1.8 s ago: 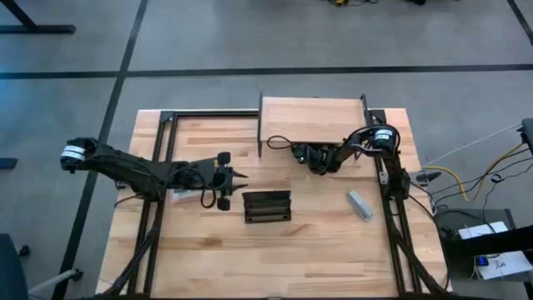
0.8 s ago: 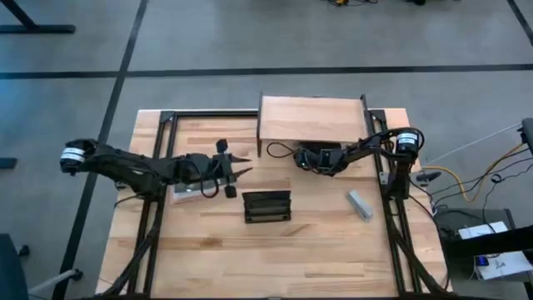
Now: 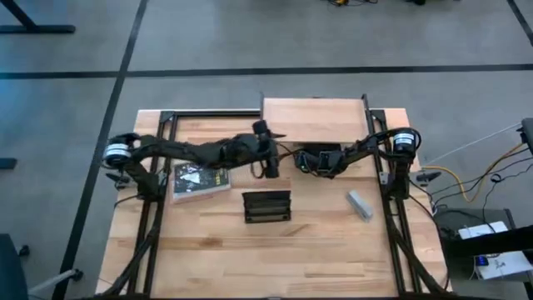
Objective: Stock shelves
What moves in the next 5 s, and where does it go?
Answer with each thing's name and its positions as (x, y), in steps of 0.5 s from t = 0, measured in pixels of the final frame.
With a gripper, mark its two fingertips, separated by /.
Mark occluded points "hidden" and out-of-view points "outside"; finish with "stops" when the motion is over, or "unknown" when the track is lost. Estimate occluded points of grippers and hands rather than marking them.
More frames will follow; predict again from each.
wooden shelf with black legs: (315, 122) (315, 122) (315, 122) (315, 122) (315, 121) (316, 120) (316, 119) (313, 117) (310, 115) (308, 114) (305, 110)

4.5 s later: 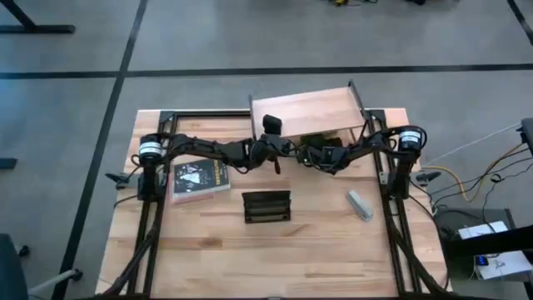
wooden shelf with black legs: (307, 114) (305, 110) (302, 108) (297, 100) (289, 97) (286, 99) (285, 97) (283, 97) (281, 97) stops
green potted plant: (320, 137) (318, 133) (318, 131) (318, 130) (317, 127) (316, 124) (314, 121) (313, 121) stops
left gripper: (286, 136)/(286, 141) (284, 133)/(285, 137) (283, 131)/(284, 136) (278, 119)/(279, 126) (269, 118)/(271, 124) (267, 118)/(269, 125) (266, 117)/(268, 123) stops
right gripper: (310, 142)/(331, 143) (308, 139)/(329, 139) (307, 137)/(328, 137) (307, 137)/(328, 137) (306, 135)/(326, 134) (305, 132)/(325, 130) (303, 129)/(322, 126) (302, 127)/(321, 123) (302, 125)/(320, 121) (300, 123)/(318, 119) (299, 122)/(317, 117)

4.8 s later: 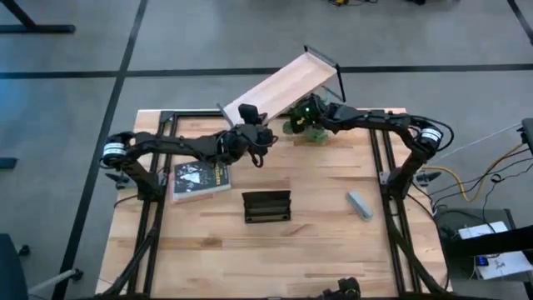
wooden shelf with black legs: (280, 93) (278, 95) (276, 96) (275, 97) (269, 100) (264, 103) (263, 106) (274, 117) (285, 139) (278, 137) (279, 140)
green potted plant: (310, 119) (310, 119) (310, 119) (310, 118) (308, 123) (308, 131) (322, 153) (337, 173) (337, 187) stops
left gripper: (268, 114)/(270, 121) (270, 114)/(271, 121) (271, 115)/(273, 121) (272, 115)/(275, 121) (272, 115)/(275, 121) (272, 115)/(274, 121) (272, 119)/(274, 125) (277, 136)/(278, 142) (274, 166)/(276, 171) (270, 165)/(272, 170) (274, 169)/(271, 178)
right gripper: (299, 122)/(317, 117) (298, 122)/(316, 116) (298, 123)/(316, 116) (297, 123)/(315, 116) (295, 132)/(312, 121) (293, 143)/(309, 129) (303, 167)/(317, 149) (316, 190)/(325, 170) (315, 205)/(323, 185) (313, 209)/(321, 188) (313, 210)/(321, 189)

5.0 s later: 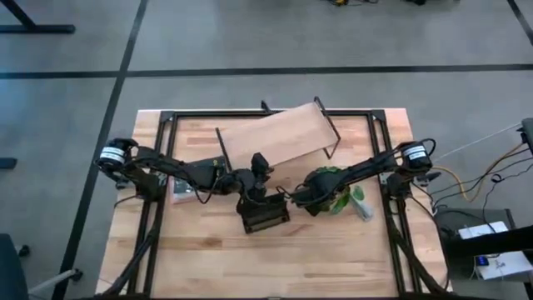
wooden shelf with black legs: (279, 140) (279, 140) (279, 140) (278, 139) (279, 136) (280, 135) (281, 132) stops
left gripper: (274, 169)/(271, 178) (260, 162)/(258, 170) (246, 155)/(246, 163) (234, 145)/(236, 152) (225, 127)/(227, 134) (223, 129)/(226, 135) (223, 127)/(227, 131) (219, 121)/(223, 123) (214, 121)/(218, 124) stops

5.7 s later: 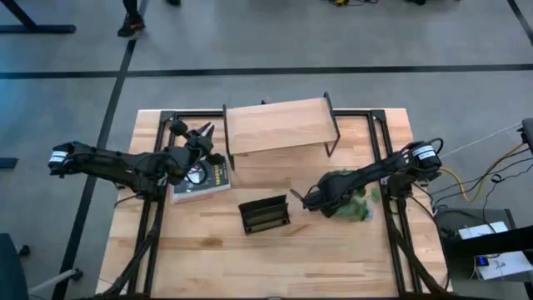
left gripper: (211, 122)/(214, 125) (211, 122)/(214, 125) (211, 122)/(214, 125) (211, 122)/(214, 125) (211, 122)/(214, 125) (211, 122)/(215, 126) (215, 126)/(218, 130) (219, 130)/(221, 134) (222, 136)/(224, 140) (224, 144)/(225, 148) (223, 150)/(224, 154)
right gripper: (328, 214)/(328, 193) (331, 216)/(330, 194) (331, 219)/(327, 194) (331, 219)/(324, 192) (330, 217)/(321, 189) (330, 215)/(319, 186) (333, 209)/(321, 179) (336, 202)/(323, 172) (335, 202)/(322, 173) (329, 211)/(319, 185) (328, 218)/(317, 193)

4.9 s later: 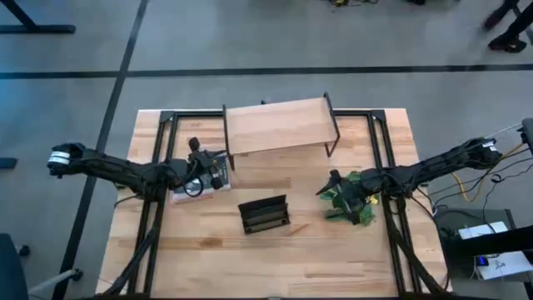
left gripper: (226, 150)/(227, 154) (213, 151)/(216, 154) (218, 167)/(218, 172) (214, 171)/(214, 175) (214, 171)/(214, 175) (213, 171)/(213, 175) (214, 172)/(214, 176) (214, 173)/(214, 177) (216, 174)/(216, 179) stops
right gripper: (325, 218)/(316, 194) (339, 215)/(325, 191) (345, 210)/(333, 186) (347, 206)/(341, 179) (351, 194)/(346, 167) (350, 199)/(343, 172) (350, 201)/(342, 175) stops

